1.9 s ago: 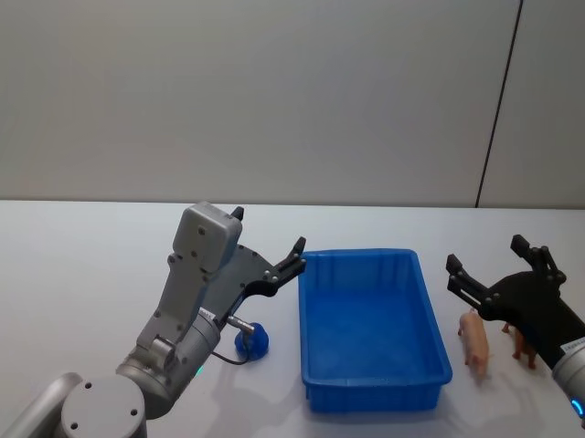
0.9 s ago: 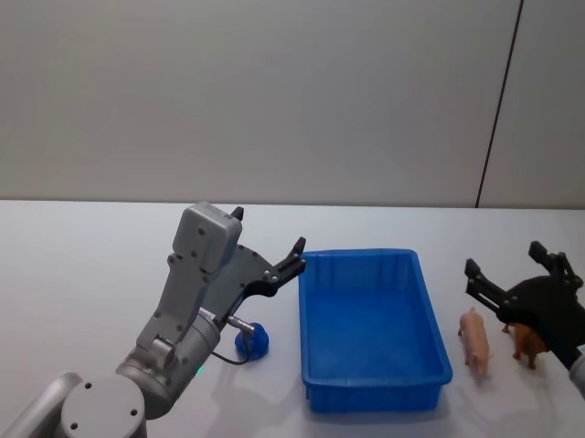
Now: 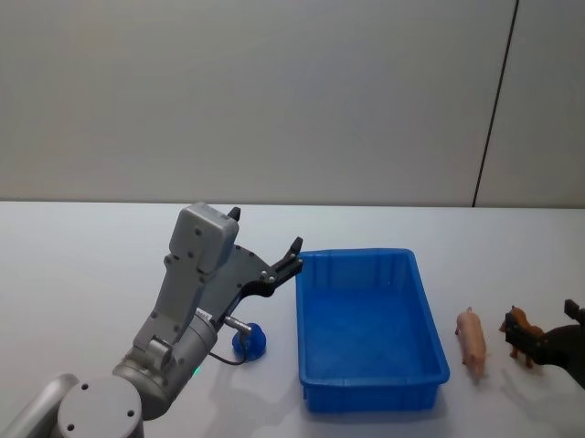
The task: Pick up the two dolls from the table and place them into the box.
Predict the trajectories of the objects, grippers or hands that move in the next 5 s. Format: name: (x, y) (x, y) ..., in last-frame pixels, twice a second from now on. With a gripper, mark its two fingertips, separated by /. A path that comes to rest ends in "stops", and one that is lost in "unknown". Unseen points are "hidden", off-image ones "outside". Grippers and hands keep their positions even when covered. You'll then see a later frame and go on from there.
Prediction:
brown animal figurine: (523, 335) (523, 335) (523, 334) (520, 318) (510, 279) (471, 249) (423, 269) (388, 358) stops
robot's right gripper: (507, 321)/(563, 307) (499, 331)/(552, 318) (498, 339)/(547, 329) (505, 336)/(534, 331) (501, 294)/(525, 289) (459, 243)/(483, 234) (398, 255)/(419, 244) (364, 296)/(398, 277) (381, 302)/(428, 279) (428, 311)/(476, 290) (453, 327)/(502, 309)

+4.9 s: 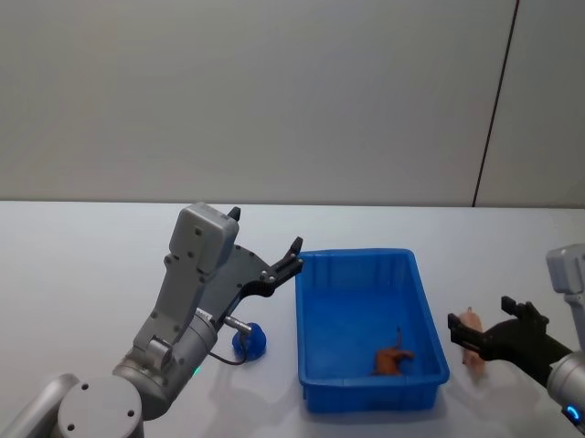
pink pig figurine: (473, 341) (473, 341) (473, 341) (468, 321) (463, 301) (459, 281) (414, 298) (379, 311) stops
robot's left gripper: (236, 211)/(295, 240) (236, 211)/(295, 240) (236, 211)/(295, 240) (236, 211)/(295, 240) (236, 211)/(295, 240) (236, 211)/(295, 240) (236, 211)/(295, 240) (236, 211)/(295, 240) (236, 211)/(295, 240) (236, 212)/(295, 240) (231, 223)/(287, 254)
robot's right gripper: (450, 323)/(500, 305) (447, 339)/(495, 320) (439, 348)/(487, 330) (444, 351)/(480, 338) (455, 336)/(473, 329) (444, 290)/(463, 282) (397, 269)/(415, 259) (366, 288)/(401, 268) (389, 290)/(436, 263) (423, 297)/(469, 271) (434, 300)/(481, 274)

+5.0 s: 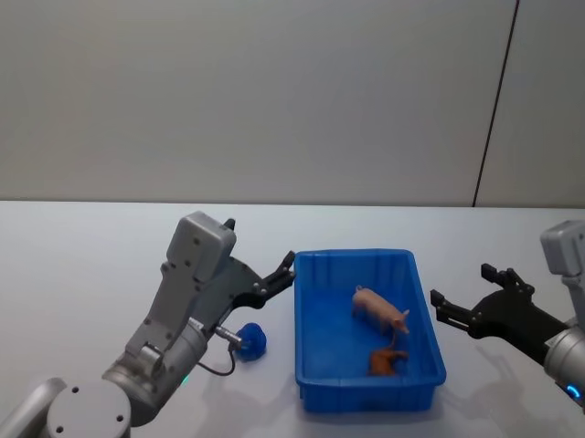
round blue toy: (250, 341) (250, 341) (250, 341) (250, 341) (250, 341) (250, 341) (244, 336) (239, 323) (245, 290) (287, 270) (352, 308)
robot's left gripper: (231, 223)/(287, 254) (219, 258)/(272, 289) (221, 285)/(268, 316) (226, 307)/(269, 338) (228, 313)/(267, 344) (226, 317)/(262, 350) (231, 314)/(258, 340) (239, 313)/(251, 325) (245, 277)/(254, 286) (289, 237)/(296, 245) (328, 213)/(355, 241)

